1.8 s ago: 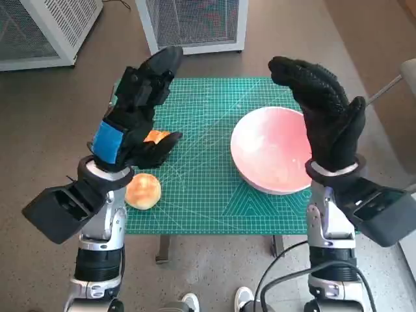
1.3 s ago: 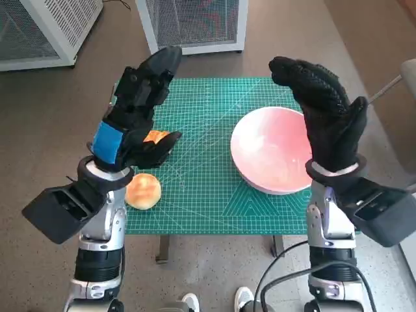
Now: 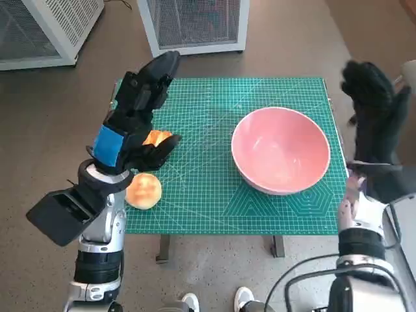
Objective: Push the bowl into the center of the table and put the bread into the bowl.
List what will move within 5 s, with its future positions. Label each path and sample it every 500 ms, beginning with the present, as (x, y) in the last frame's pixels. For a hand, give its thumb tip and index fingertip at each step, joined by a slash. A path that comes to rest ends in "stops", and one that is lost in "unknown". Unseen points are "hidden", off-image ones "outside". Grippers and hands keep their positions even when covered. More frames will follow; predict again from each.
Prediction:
pink bowl: (280, 151) (280, 151) (280, 151) (264, 152) (244, 153) (224, 155) (218, 155) stops
left robot hand: (179, 137)/(177, 54) (179, 136)/(176, 54) (177, 138)/(173, 56) (170, 141)/(164, 59) (162, 144)/(154, 64) (153, 148)/(144, 68) (149, 150)/(138, 71) (135, 148)/(119, 72) (121, 143)/(109, 67) (129, 146)/(128, 74) (147, 149)/(157, 91)
right robot hand: (408, 87)/(351, 64) (408, 111)/(362, 99) (385, 125)/(353, 117) (359, 121)/(330, 115) (333, 114)/(303, 110) (307, 107)/(277, 104) (300, 103)/(270, 102) (324, 75)/(289, 65) (345, 87)/(272, 60) (348, 99)/(255, 64) (348, 103)/(250, 70)

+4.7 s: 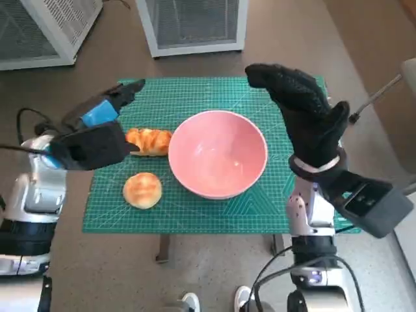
long ridged bread: (149, 142) (149, 142) (149, 142) (148, 146) (147, 151) (145, 146) (141, 109) (152, 82) (175, 97) (201, 123) (219, 160)
left robot hand: (138, 149)/(144, 81) (153, 150)/(166, 98) (155, 156)/(168, 111) (147, 162)/(158, 123) (145, 160)/(155, 127) (141, 152)/(152, 122) (132, 119)/(147, 89) (144, 96)/(157, 61) (165, 111)/(182, 78) (188, 134)/(210, 105) (199, 151)/(231, 114)
right robot hand: (345, 103)/(248, 69) (349, 103)/(251, 72) (352, 101)/(252, 71) (353, 103)/(254, 73) (353, 103)/(254, 72) (357, 103)/(256, 72) (358, 103)/(257, 72) (359, 103)/(258, 72) (361, 105)/(260, 73) (363, 108)/(262, 76) (364, 110)/(263, 77)

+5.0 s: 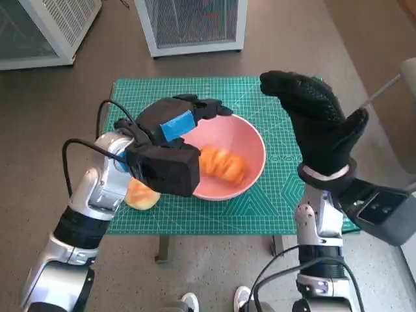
round bread bun: (142, 191) (142, 191) (142, 191) (142, 191) (142, 191) (142, 191) (142, 191) (144, 189) (146, 186) (147, 170) (149, 139)
left robot hand: (199, 151)/(231, 112) (170, 164)/(205, 104) (138, 182)/(171, 107) (121, 207)/(150, 132) (121, 208)/(142, 138) (124, 211)/(148, 153) (134, 211)/(155, 162) (142, 208)/(159, 163) (144, 203)/(161, 165) (143, 187)/(163, 154) (144, 160)/(165, 120)
right robot hand: (364, 111)/(263, 77) (362, 112)/(261, 79) (361, 113)/(261, 81) (357, 111)/(257, 81) stops

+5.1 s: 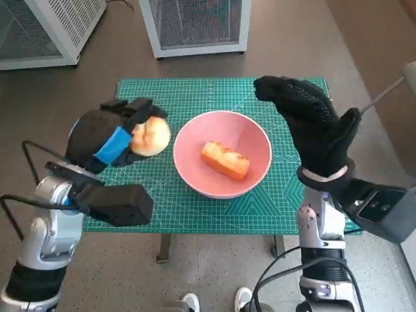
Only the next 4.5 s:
long ridged bread: (224, 160) (223, 160) (222, 162) (222, 163) (223, 163) (223, 163) (222, 162) (215, 171) stops
round bread bun: (149, 135) (195, 122) (222, 131) (222, 136) (220, 134) (218, 132) (217, 136) (225, 143) stops
left robot hand: (144, 156)/(166, 116) (188, 142)/(215, 102) (214, 151)/(243, 113) (216, 155)/(240, 111) (216, 147)/(231, 91) (216, 140)/(223, 70) (210, 132)/(216, 62) (209, 132)/(213, 64) (201, 132)/(207, 55) (192, 131)/(199, 42)
right robot hand: (357, 110)/(257, 82) (358, 110)/(258, 82) (361, 112)/(261, 84) (363, 113)/(263, 84) (364, 111)/(265, 81) (365, 108)/(268, 79) (372, 102)/(275, 69) (373, 101)/(276, 66) (375, 93)/(276, 57) (377, 84)/(276, 46)

